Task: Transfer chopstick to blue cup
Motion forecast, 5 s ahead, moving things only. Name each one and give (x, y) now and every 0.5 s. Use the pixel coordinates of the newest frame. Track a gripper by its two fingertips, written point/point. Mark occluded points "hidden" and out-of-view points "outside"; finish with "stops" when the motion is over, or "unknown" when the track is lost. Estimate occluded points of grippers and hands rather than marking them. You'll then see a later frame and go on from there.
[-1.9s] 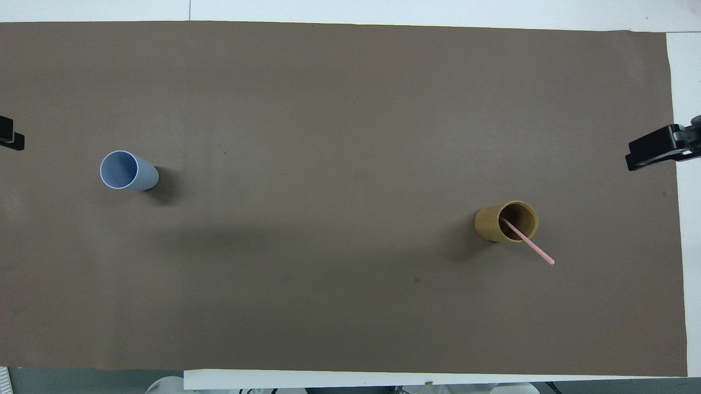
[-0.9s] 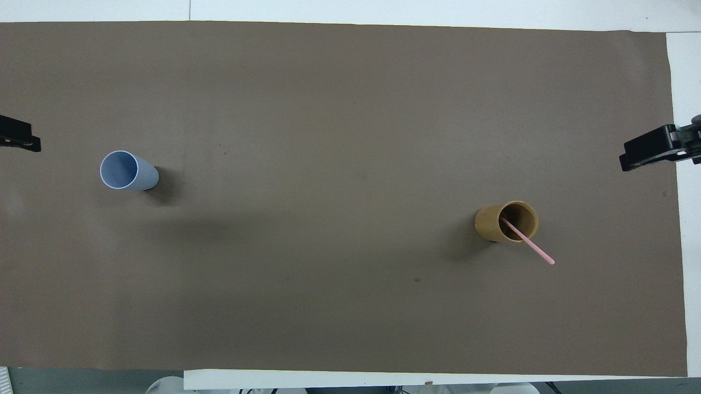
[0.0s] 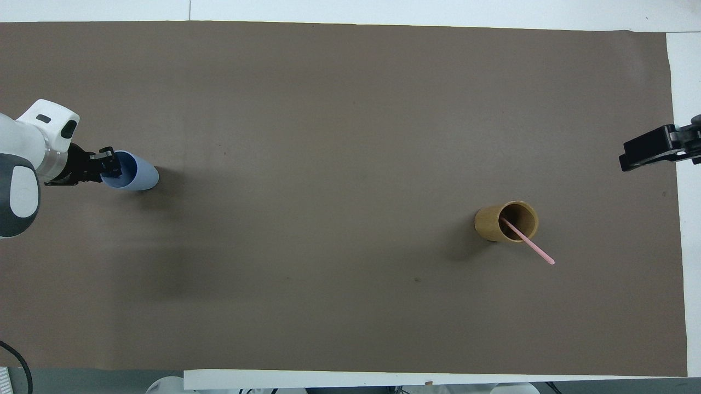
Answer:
blue cup: (128, 171) (167, 165) (276, 189) (295, 203) (292, 201) stops
pink chopstick: (526, 239) (526, 239) (526, 239) (526, 239) (526, 239) (526, 239) (526, 239) (526, 239) (526, 239) (528, 241) (546, 242)
robot's left gripper: (115, 169)/(94, 177) (146, 170)/(144, 171) (260, 197)/(258, 198) (280, 210)/(277, 211) (279, 206)/(273, 209) (278, 184)/(243, 208) (93, 154)/(36, 175) (35, 154)/outside stops
robot's right gripper: (694, 156)/(627, 163) (694, 156)/(627, 163) (692, 156)/(625, 163) (666, 165)/(604, 172) (615, 173)/(561, 179) (571, 209)/(524, 217) (550, 236)/(521, 242) (543, 245)/(525, 249) (542, 248)/(528, 251) (537, 250)/(532, 251) (553, 254)/(549, 255)

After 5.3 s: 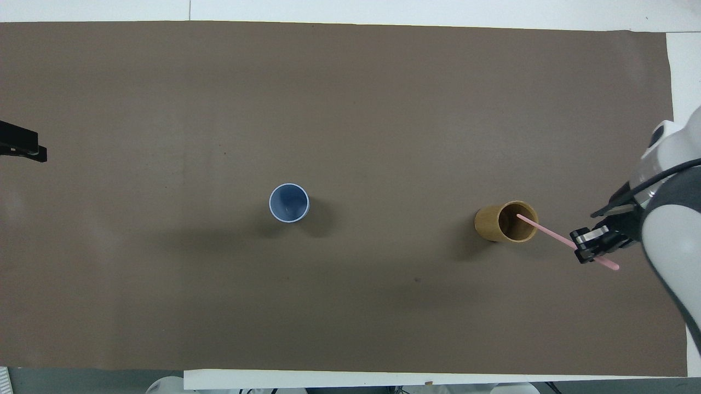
pink chopstick: (567, 242) (509, 241) (365, 228) (274, 223) (272, 224) (281, 221) (287, 220) stops
robot's right gripper: (588, 257)/(583, 258) (529, 260)/(523, 260) (329, 256)/(323, 253) (269, 237)/(264, 234) (269, 242)/(264, 239) (275, 239)/(270, 236) (287, 234)/(279, 227) (325, 218)/(284, 184) (511, 138)/(457, 120) outside/(631, 159) outside/(644, 174)

